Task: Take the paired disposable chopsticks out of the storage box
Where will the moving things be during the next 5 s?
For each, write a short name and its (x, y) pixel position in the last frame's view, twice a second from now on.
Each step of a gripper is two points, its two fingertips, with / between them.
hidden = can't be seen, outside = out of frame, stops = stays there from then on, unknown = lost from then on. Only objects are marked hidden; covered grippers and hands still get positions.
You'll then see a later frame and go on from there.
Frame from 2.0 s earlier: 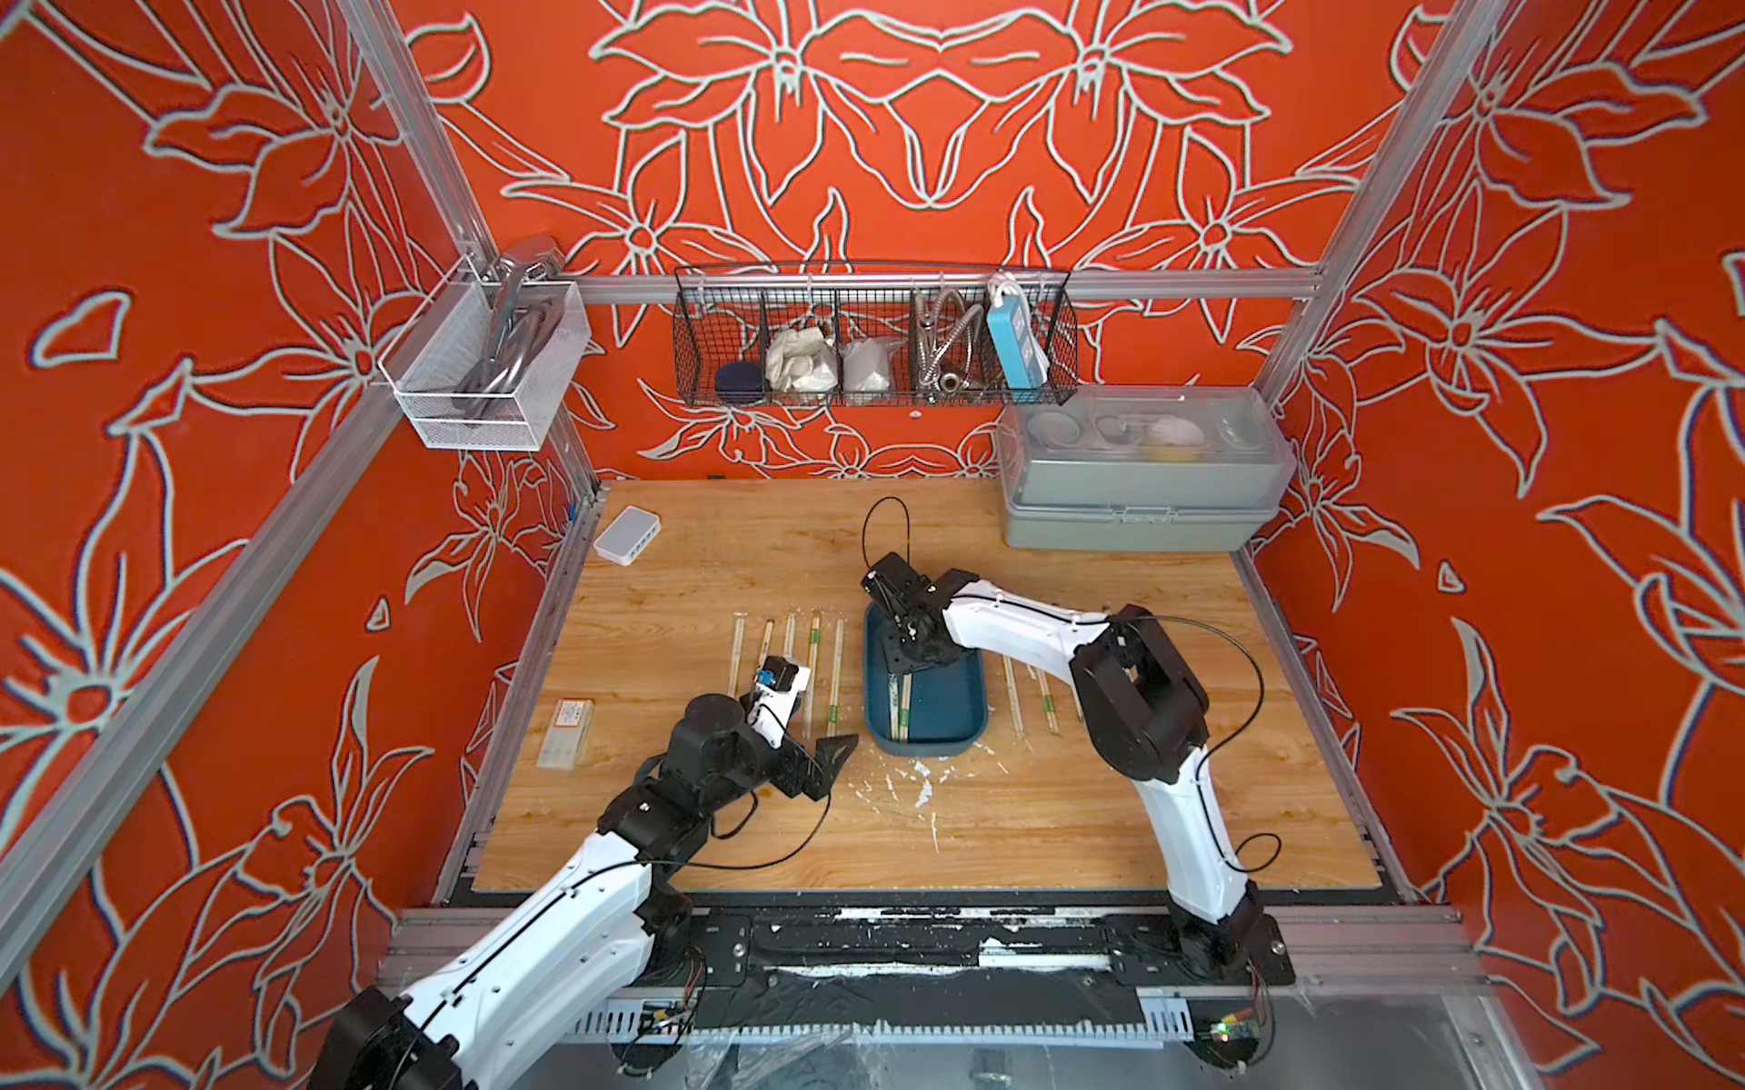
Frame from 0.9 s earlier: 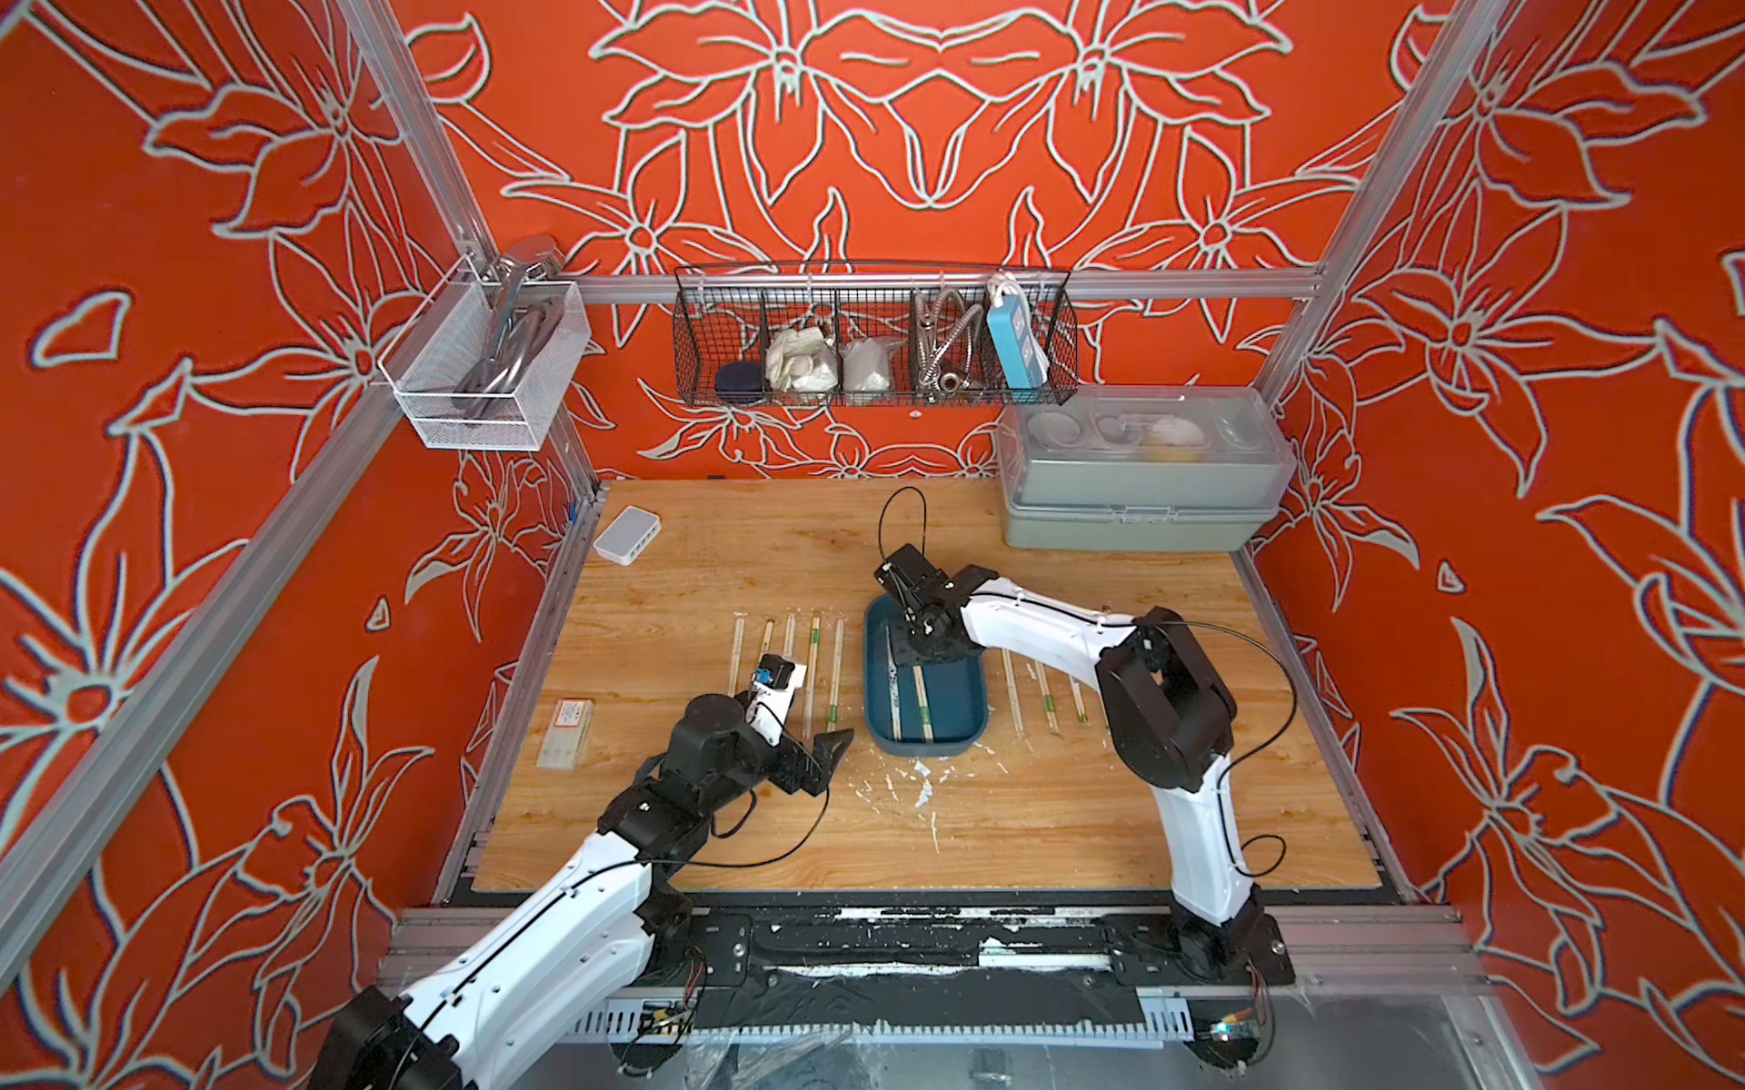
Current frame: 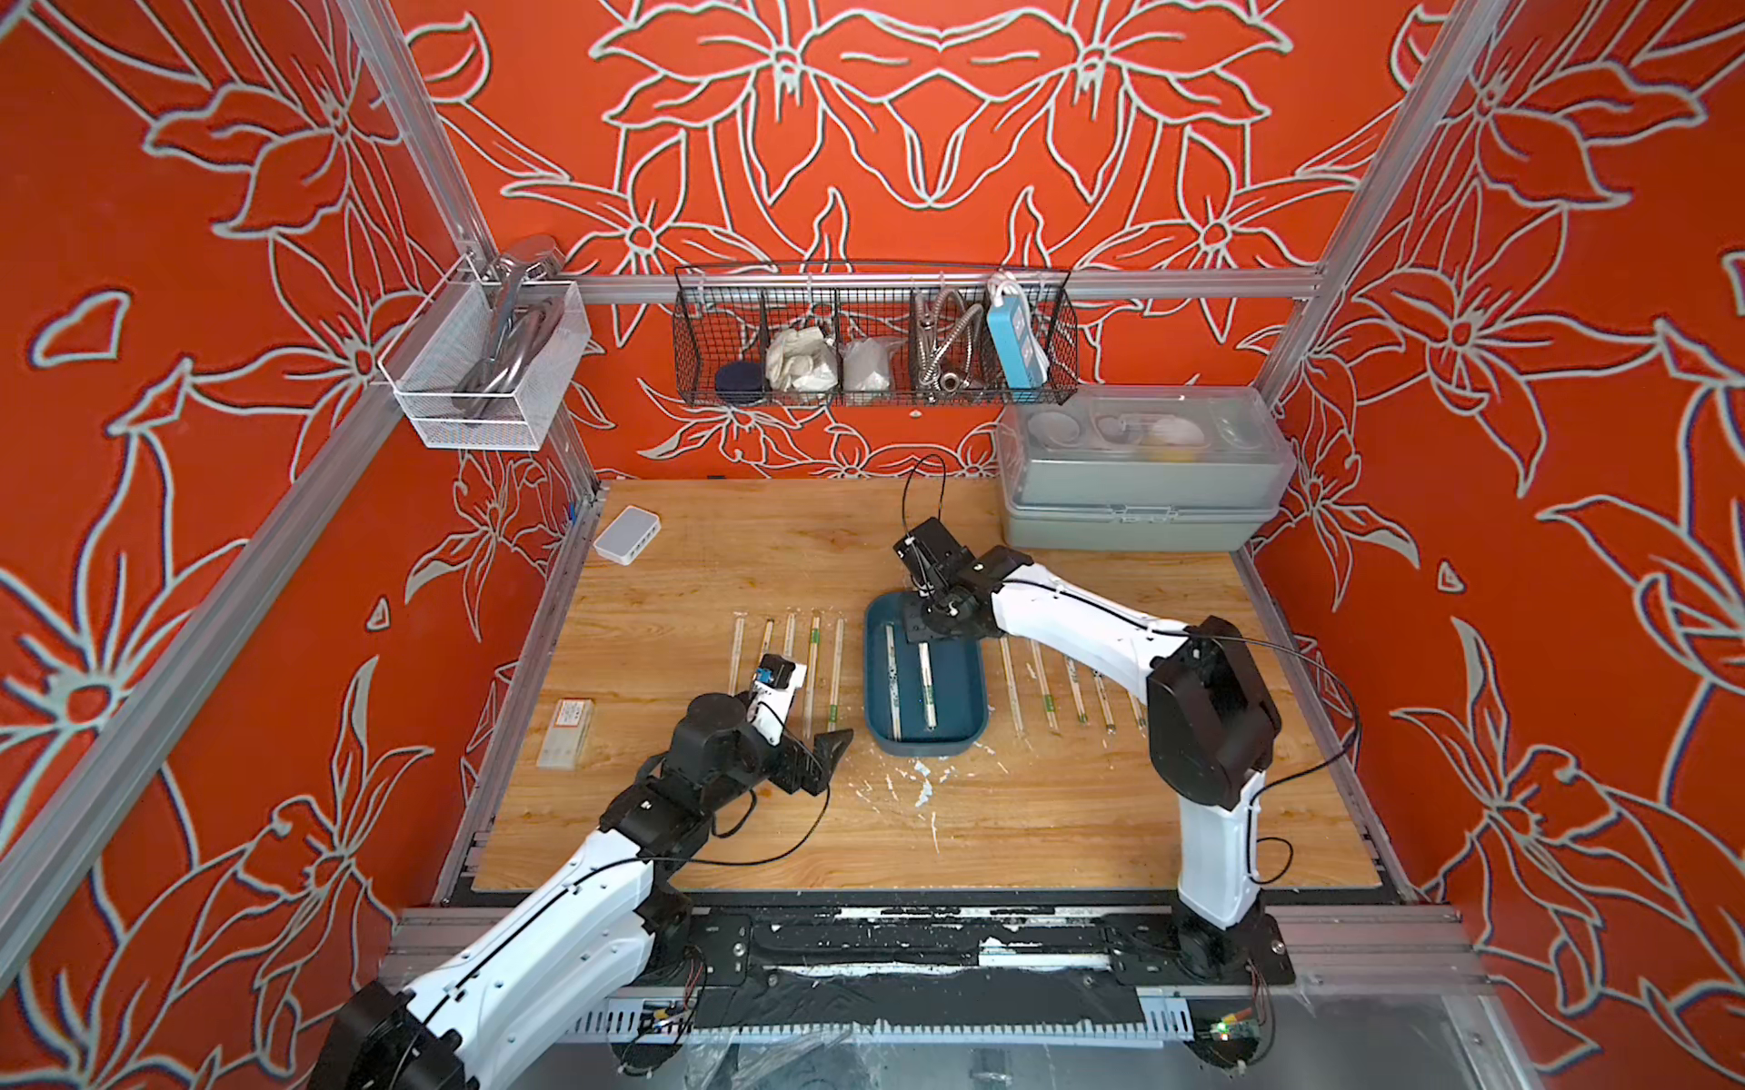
wrapped chopstick pair with green band: (927, 681) (934, 666) (941, 657) (941, 657) (943, 660) (949, 659) (987, 639) (1114, 623) (1169, 652) (1159, 657) (1154, 657)
robot's right gripper: (923, 625)/(925, 624) (935, 608)/(938, 608) (932, 600)/(944, 599) (929, 611)/(956, 608) (925, 627)/(948, 624) (931, 632)/(939, 631) (938, 592)/(946, 591) (1117, 605)/(1126, 604) (1154, 626)/(1163, 625) (1141, 643)/(1150, 642) (1141, 638)/(1150, 637)

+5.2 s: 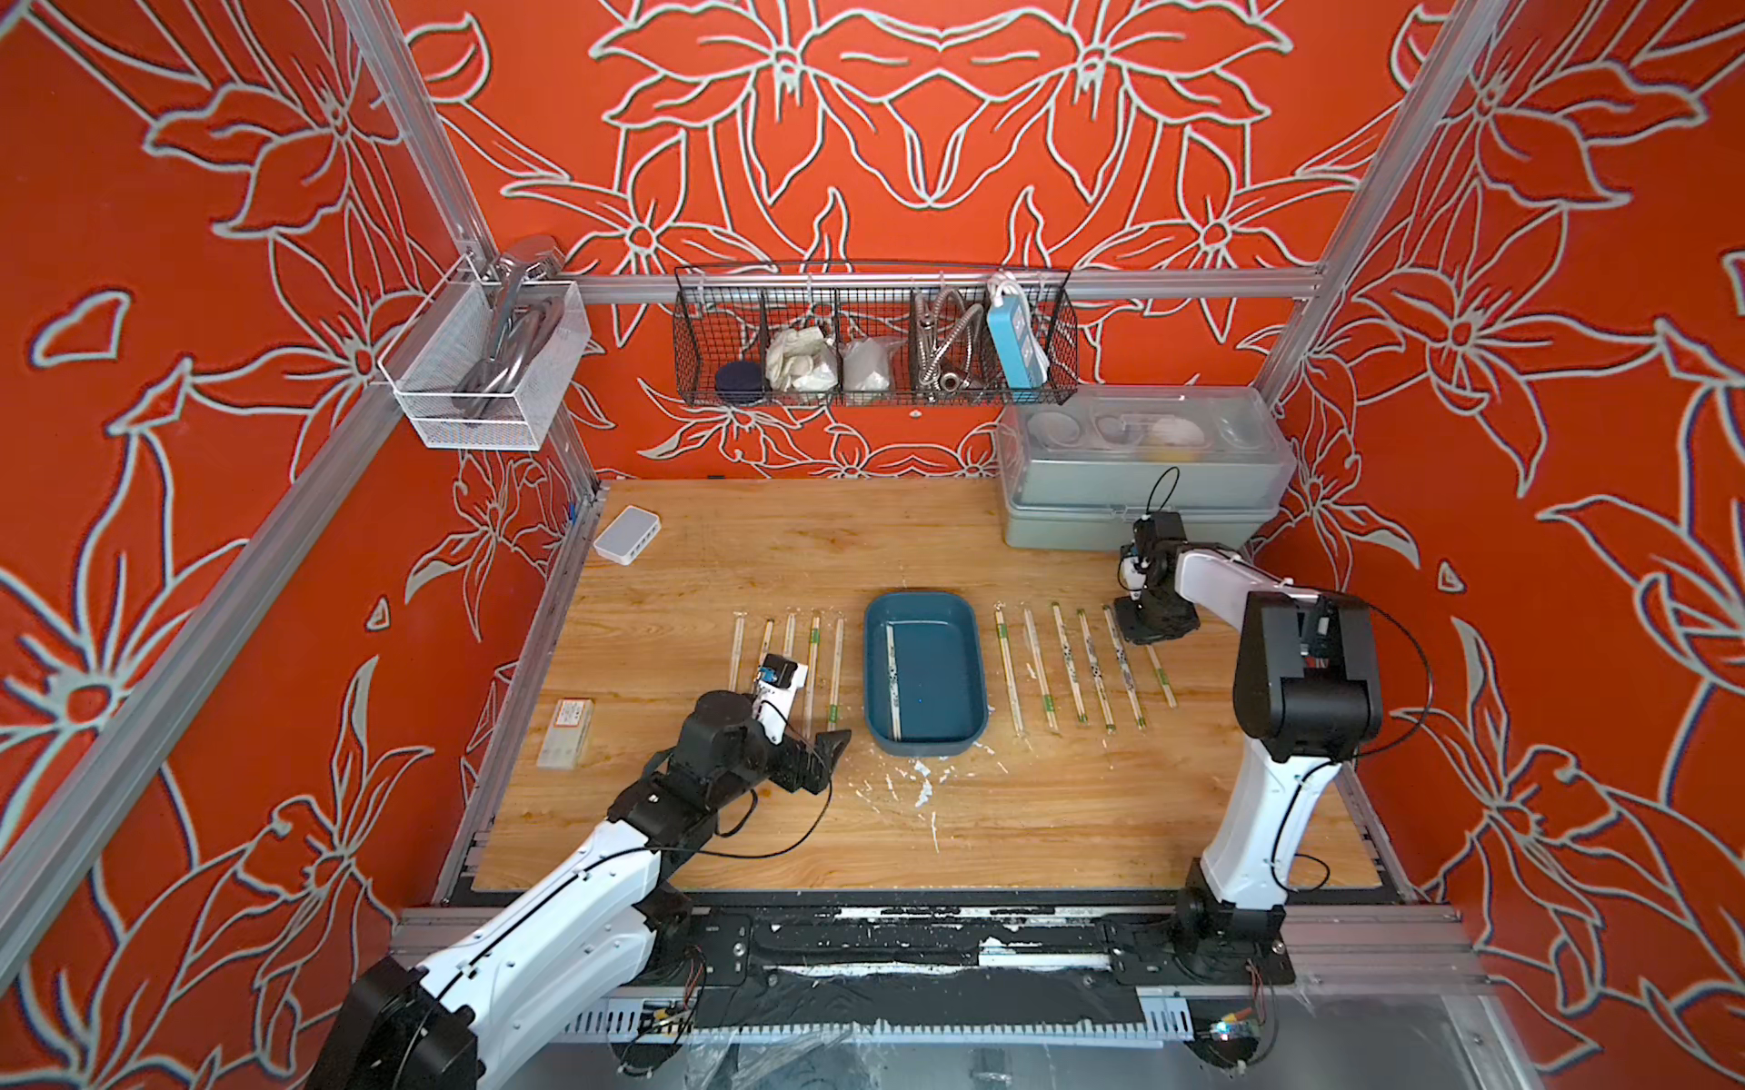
robot's left gripper: (791, 705)/(849, 735) (791, 705)/(849, 735) (782, 656)/(848, 673) (869, 641)/(934, 657) (887, 642)/(938, 651) (872, 652)/(923, 661) (872, 664)/(918, 671) (883, 664)/(920, 669) (881, 667)/(920, 673) (901, 663)/(919, 665) (911, 662)/(914, 663)
robot's right gripper: (1138, 638)/(1153, 635) (1132, 637)/(1157, 634) (1129, 578)/(1175, 583) (1049, 679)/(1091, 674) (1066, 669)/(1110, 665) stops

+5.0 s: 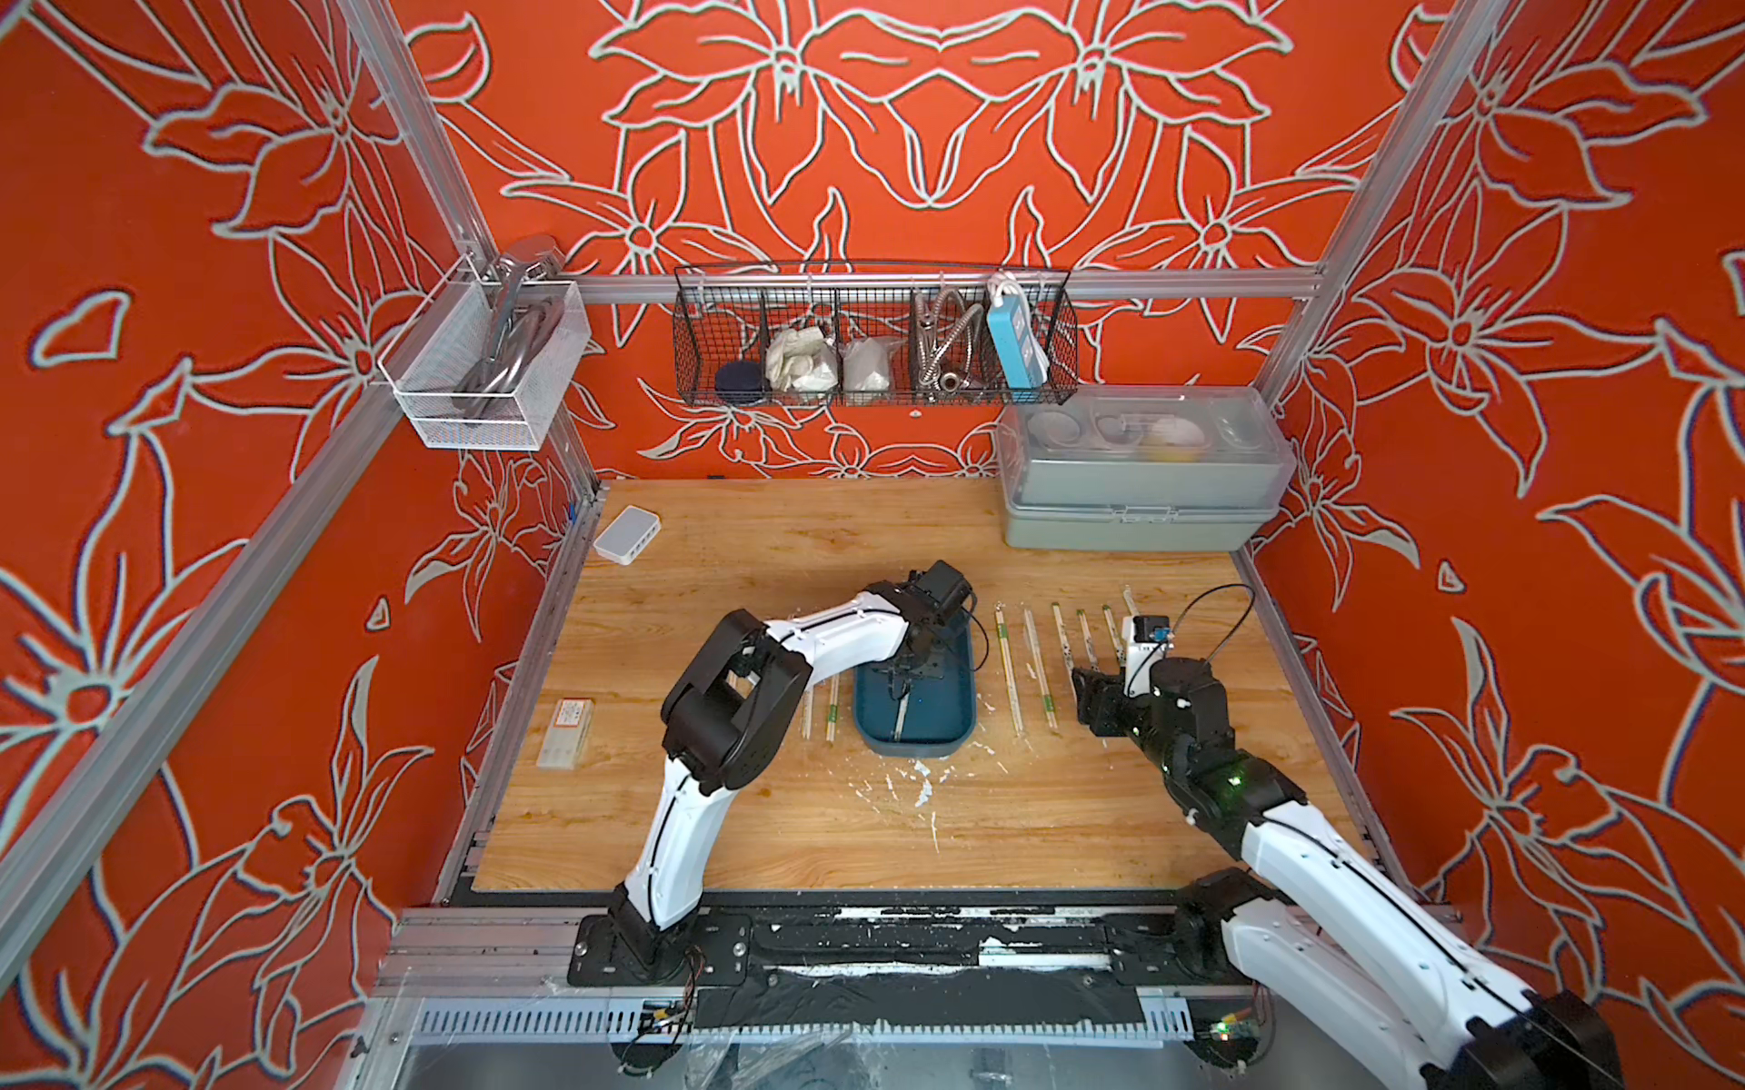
wrapped disposable chopstick pair: (905, 689) (901, 687) (874, 675) (764, 672) (709, 672) stops
robot's left gripper: (911, 662)/(914, 663) (907, 660)/(910, 661) (888, 626)/(892, 627) (757, 631)/(760, 631) (708, 639)/(711, 639) (707, 651)/(711, 651) (697, 656)/(716, 655) (685, 636)/(727, 630) (655, 666)/(726, 656) (674, 656)/(741, 653) (680, 645)/(745, 643)
robot's right gripper: (1075, 671)/(1121, 672) (1075, 671)/(1121, 672) (1062, 668)/(1108, 665) (1032, 673)/(1072, 662) (989, 700)/(1025, 674) (991, 698)/(1028, 672) (994, 694)/(1032, 668) (1021, 667)/(1073, 649) (1123, 629)/(1194, 634) (1132, 638)/(1198, 642) (1119, 639)/(1182, 640)

